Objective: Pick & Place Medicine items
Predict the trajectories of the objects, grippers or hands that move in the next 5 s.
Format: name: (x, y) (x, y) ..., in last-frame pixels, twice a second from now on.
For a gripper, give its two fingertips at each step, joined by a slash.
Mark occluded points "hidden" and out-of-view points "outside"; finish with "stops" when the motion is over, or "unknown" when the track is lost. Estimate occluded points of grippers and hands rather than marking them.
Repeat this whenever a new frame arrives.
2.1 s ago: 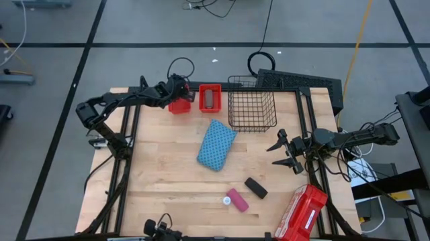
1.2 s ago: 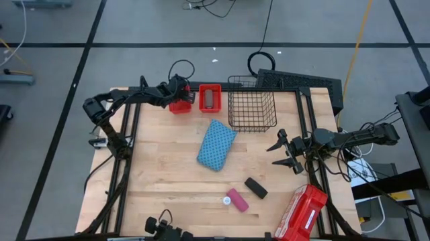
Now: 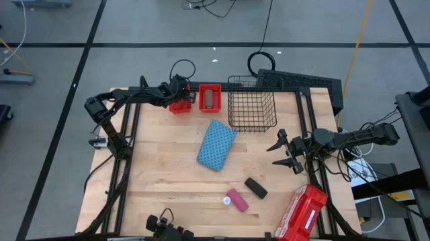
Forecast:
robot's left gripper: (181, 90)/(187, 91) (180, 88)/(188, 91) (183, 84)/(191, 88) (179, 76)/(188, 80) (182, 80)/(190, 84) (196, 97)/(200, 105) (195, 117)/(196, 128) (193, 146)/(189, 158) (185, 170)/(178, 183) (198, 177)/(194, 189) (211, 161)/(207, 170)

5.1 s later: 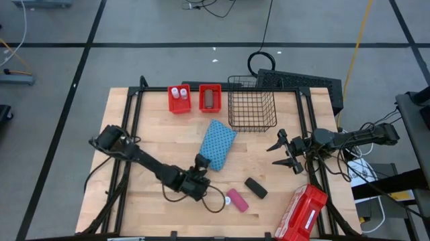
blue patterned cloth: (216, 145) (218, 143) (219, 140) (216, 143) (208, 151) (204, 154) (204, 157) (203, 159) (200, 164) stops
robot's left gripper: (211, 159)/(207, 169) (211, 146)/(209, 158) (210, 149)/(208, 158) (207, 155)/(206, 159) (199, 161)/(199, 165) (195, 165)/(194, 169) (194, 165)/(194, 169) (194, 165)/(194, 169) (194, 166)/(194, 170) (191, 171)/(191, 175) (194, 162)/(194, 166)
robot's right gripper: (271, 163)/(266, 152) (271, 163)/(266, 152) (271, 163)/(266, 152) (271, 163)/(266, 152) (271, 163)/(267, 152) (278, 158)/(272, 146) (287, 150)/(282, 137) (273, 146)/(271, 134) (225, 158)/(225, 140) (210, 176)/(203, 158) (207, 179)/(202, 162)

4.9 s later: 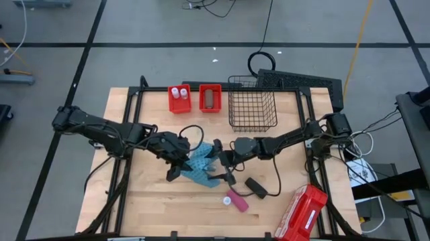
blue patterned cloth: (200, 165) (204, 160) (204, 153) (209, 145) (224, 126) (240, 104) (250, 91) (250, 93) (253, 93) (260, 92) (259, 95)
robot's left gripper: (193, 164)/(193, 168) (196, 155)/(196, 159) (198, 151)/(198, 155) (194, 139)/(192, 151) (175, 120)/(173, 140) (173, 112)/(174, 131) (173, 111)/(174, 129) (173, 110)/(174, 128) (172, 108)/(175, 125) stops
robot's right gripper: (207, 179)/(201, 162) (207, 179)/(201, 162) (201, 161)/(201, 149) (205, 153)/(205, 150) (232, 101)/(233, 98) (243, 94)/(244, 92) (241, 99)/(244, 93) (240, 99)/(246, 90) (244, 100)/(246, 94) (249, 101)/(248, 98) (249, 105)/(250, 97)

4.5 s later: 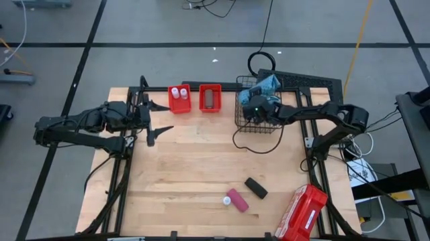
blue patterned cloth: (260, 92) (259, 95) (257, 99) (257, 100) (256, 105) (255, 109) stops
black wire basket: (259, 106) (258, 107) (257, 108) (257, 108) (256, 113) stops
robot's left gripper: (172, 109)/(174, 125) (170, 107)/(174, 124) (170, 108)/(173, 124) (170, 108)/(173, 124) (170, 108)/(173, 124) (169, 108)/(173, 124) (170, 109)/(173, 124) (172, 118)/(173, 133) (163, 119)/(163, 134) stops
robot's right gripper: (249, 101)/(248, 98) (249, 105)/(250, 97) (245, 109)/(247, 101) (244, 110)/(248, 102) (243, 108)/(248, 100) (238, 114)/(243, 105) (251, 118)/(256, 108) (261, 133)/(263, 122) (262, 171)/(258, 159) (250, 196)/(250, 183) (254, 198)/(256, 187)

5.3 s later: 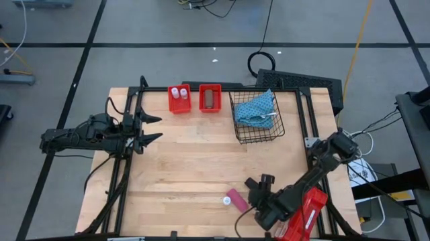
black bandage roll: (256, 188) (257, 185) (256, 180) (249, 164) (234, 145) (220, 126) (218, 128) (215, 128) (210, 122) (207, 119) (207, 120)
robot's left gripper: (164, 119)/(164, 134) (164, 119)/(164, 134) (164, 119)/(164, 134) (163, 118)/(163, 132) (163, 116)/(164, 130) (179, 114)/(183, 127) (205, 119)/(207, 132) (218, 119)/(220, 133) (217, 123)/(217, 126) (202, 112)/(202, 114) (201, 115)/(201, 117)
robot's right gripper: (255, 196)/(256, 187) (258, 187)/(260, 178) (261, 185)/(262, 181) (245, 171)/(245, 168) (221, 149)/(222, 145) (215, 127)/(216, 124) (213, 125)/(214, 122) (212, 133)/(213, 130) (212, 136)/(213, 130) (216, 133)/(219, 123) (215, 127)/(217, 117)

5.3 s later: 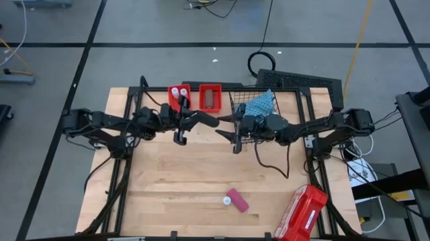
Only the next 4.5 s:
black bandage roll: (208, 119) (214, 122) (214, 127) (217, 132) (220, 135) (222, 137) (222, 143) (221, 141) (222, 142) (221, 134)
robot's left gripper: (202, 114)/(202, 117) (211, 115)/(210, 118) (213, 118)/(211, 123) (209, 121)/(210, 130) (224, 136)/(223, 146) (224, 131)/(223, 141) (222, 128)/(221, 143) (222, 135)/(221, 148) (222, 135)/(221, 147) (221, 136)/(221, 139)
robot's right gripper: (215, 129)/(217, 118) (215, 129)/(216, 121) (219, 130)/(219, 128) (225, 136)/(225, 134) (226, 139)/(226, 137) (226, 141)/(226, 139) (226, 144)/(226, 142) (226, 143)/(226, 141) (225, 146)/(225, 144) (226, 144)/(226, 136)

